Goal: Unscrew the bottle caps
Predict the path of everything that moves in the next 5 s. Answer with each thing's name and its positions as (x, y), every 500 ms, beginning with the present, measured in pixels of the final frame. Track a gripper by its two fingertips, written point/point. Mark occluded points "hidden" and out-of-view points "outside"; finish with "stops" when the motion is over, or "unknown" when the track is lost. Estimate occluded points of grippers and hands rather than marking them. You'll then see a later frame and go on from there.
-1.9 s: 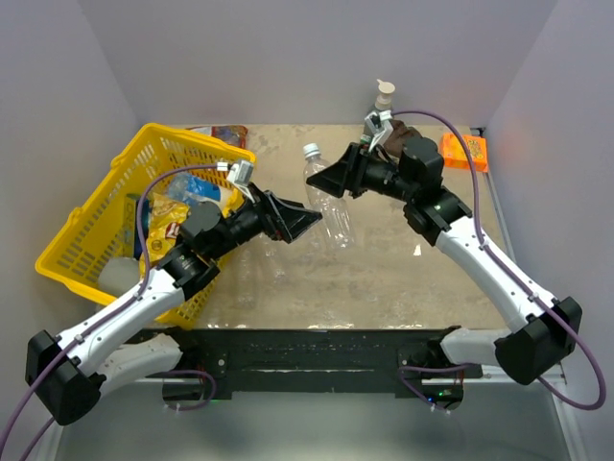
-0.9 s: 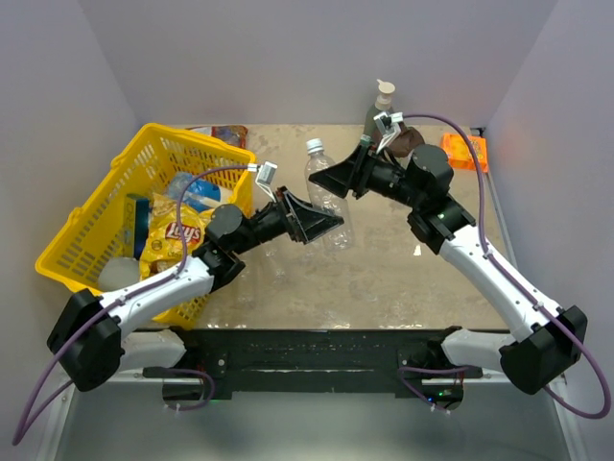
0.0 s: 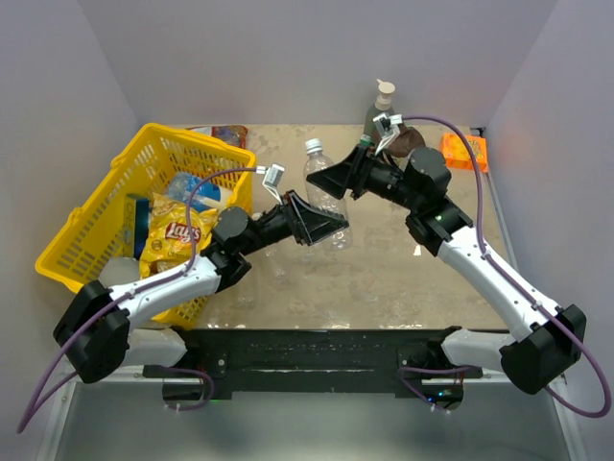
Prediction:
clear plastic bottle: (326, 196) (318, 206) (320, 220) (320, 221) (320, 223) (315, 239) (313, 248) (308, 232) stops
white and blue bottle cap: (313, 145) (310, 158) (320, 182) (321, 183) (321, 184) (313, 197) (309, 203) (302, 193) (304, 190) hidden hidden
robot's left gripper: (343, 217)/(347, 222) (325, 226)/(337, 232) (318, 244)/(334, 253) (321, 246)/(337, 256) (320, 245)/(336, 255) (321, 259)/(332, 271) (323, 267)/(331, 281) (309, 252)/(326, 259) (309, 251)/(327, 258) stops
robot's right gripper: (309, 176)/(322, 171) (316, 155)/(339, 149) (312, 175)/(330, 171) (318, 178)/(329, 176) (312, 178)/(321, 176) (303, 194)/(307, 189) (300, 202)/(302, 194) (315, 166)/(329, 161) (306, 177)/(320, 175) (295, 187)/(311, 183) (298, 187)/(307, 184)

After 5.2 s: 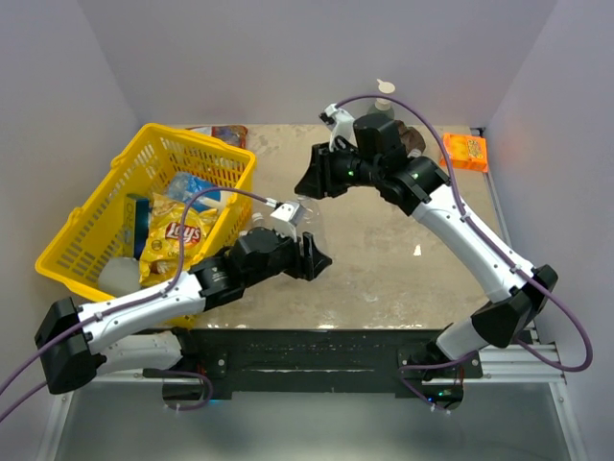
clear plastic bottle: (311, 230) (310, 253) (307, 244) (311, 227) (315, 223) (318, 225) (320, 229) (315, 237) (308, 243) (303, 227) (304, 227)
white and blue bottle cap: hidden (306, 206) (299, 197) (303, 184) hidden hidden hidden hidden (299, 195) (294, 183) hidden
robot's left gripper: (314, 252)/(331, 259) (320, 267)/(327, 280) (320, 260)/(327, 273) (315, 242)/(330, 250) (319, 244)/(334, 252) (323, 244)/(338, 252) (326, 247)/(342, 256) (321, 255)/(331, 266) (320, 259)/(327, 272) (310, 247)/(323, 255) (307, 245)/(322, 251)
robot's right gripper: (297, 189)/(305, 186) (303, 205)/(303, 200) (310, 192)/(314, 181) (307, 164)/(320, 159) (299, 179)/(314, 174) (299, 179)/(313, 174) (295, 182)/(307, 178) (288, 192)/(293, 188) (293, 199)/(293, 187) (304, 171)/(316, 166) (297, 182)/(310, 178)

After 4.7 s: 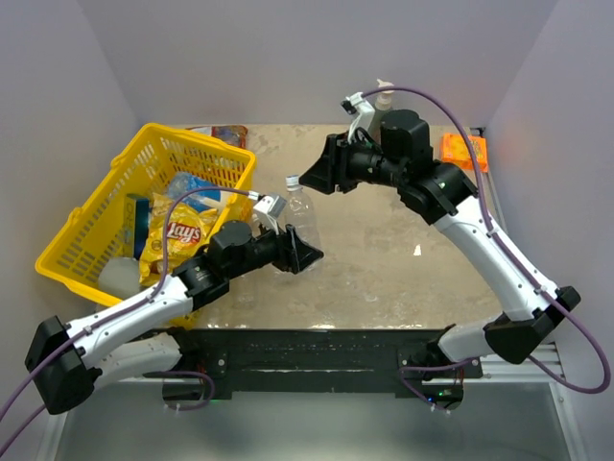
clear plastic bottle: (301, 225) (305, 229) (308, 231) (310, 233) (312, 235) (311, 237) (312, 237) (311, 234) (309, 223) (310, 213) (313, 208)
robot's left gripper: (308, 245)/(322, 252) (310, 247)/(325, 254) (316, 249)/(331, 257) (318, 250)/(333, 258) (318, 253)/(331, 263) (319, 257)/(329, 269) (315, 256)/(327, 266) (314, 253)/(326, 263) (310, 244)/(323, 253) (312, 233)/(324, 240) (314, 228)/(326, 235)
robot's right gripper: (301, 178)/(312, 174) (295, 184)/(309, 179) (295, 185)/(310, 180) (294, 186)/(305, 183) (295, 187)/(302, 183) (315, 157)/(318, 151) (408, 155)/(419, 155) (430, 216)/(440, 219) (429, 223)/(438, 226) stops

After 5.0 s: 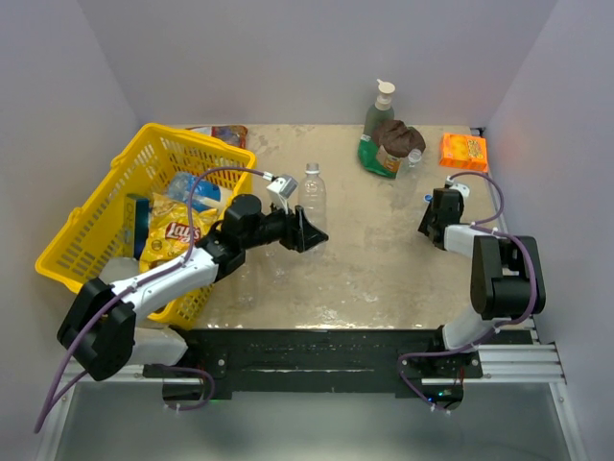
clear plastic bottle: (313, 208) (312, 207) (312, 212) (315, 224) (318, 236) (319, 243) (323, 241) (342, 233) hidden hidden hidden
robot's left gripper: (314, 228)/(326, 235) (314, 227)/(326, 235) (311, 227)/(323, 236) (329, 248)/(337, 261) (323, 262)/(332, 274) (322, 261)/(331, 273) (316, 260)/(330, 276) (308, 248)/(326, 264) (286, 240)/(311, 246) stops
robot's right gripper: (428, 226)/(440, 230) (426, 225)/(443, 230) (434, 205)/(454, 214) (394, 144)/(413, 144) (324, 202)/(336, 194) (320, 206)/(327, 201) (321, 204)/(327, 201) (370, 195)/(380, 193) (421, 198)/(432, 198) (424, 192)/(434, 192) (416, 195)/(426, 195)

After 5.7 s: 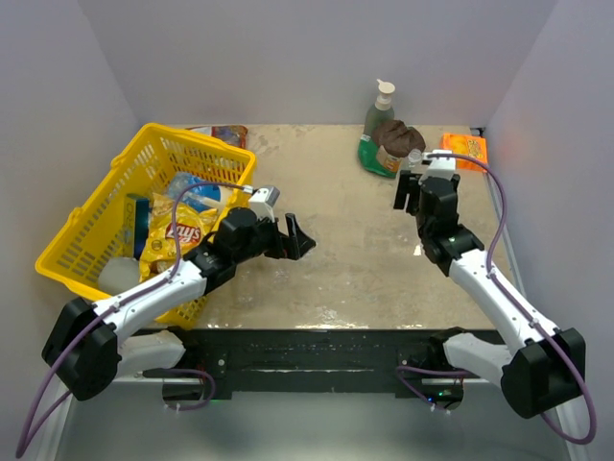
clear plastic bottle: (270, 250) (270, 250) (270, 250) (269, 247) (275, 236) (286, 218) (285, 215) (281, 217) (280, 223) (277, 236) (295, 265)
robot's left gripper: (288, 237)/(313, 242) (269, 196)/(297, 199) (226, 195)/(260, 195) (215, 215)/(249, 213) (219, 216)/(251, 213) (251, 198)/(274, 193) (271, 194)/(288, 193) (280, 189)/(290, 189) (282, 191)/(293, 193) (279, 206)/(293, 213) (305, 240)/(319, 253)
robot's right gripper: (403, 188)/(434, 190) (374, 139)/(403, 136) (276, 227)/(295, 221) (260, 251)/(278, 244) (273, 250)/(287, 244) (284, 216)/(295, 207) (278, 224)/(287, 215) (276, 227)/(283, 217) (274, 232)/(285, 217) (289, 231)/(306, 214) (295, 212)/(315, 204)

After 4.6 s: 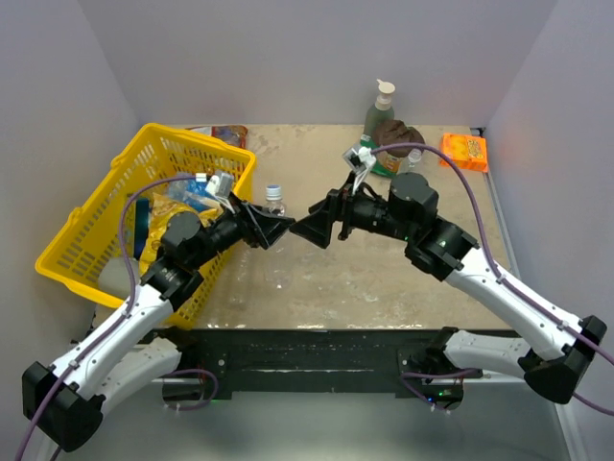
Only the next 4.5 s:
clear plastic bottle: (276, 238) (298, 270) (299, 270) (300, 269) (300, 271) (303, 281) (306, 282) (305, 276) stops
robot's left gripper: (280, 211)/(294, 219) (305, 240)/(320, 252) (306, 238)/(322, 249) (306, 238)/(322, 249) (304, 241)/(320, 252) (311, 255)/(320, 270) (313, 256)/(322, 271) (308, 247)/(322, 255) stops
robot's right gripper: (290, 227)/(308, 209) (296, 214)/(316, 207) (298, 217)/(314, 212) (300, 219)/(310, 216) (298, 222)/(305, 219) (297, 239)/(299, 233) (299, 238)/(305, 225) (301, 208)/(317, 201) (292, 225)/(306, 220) (291, 229)/(305, 224)

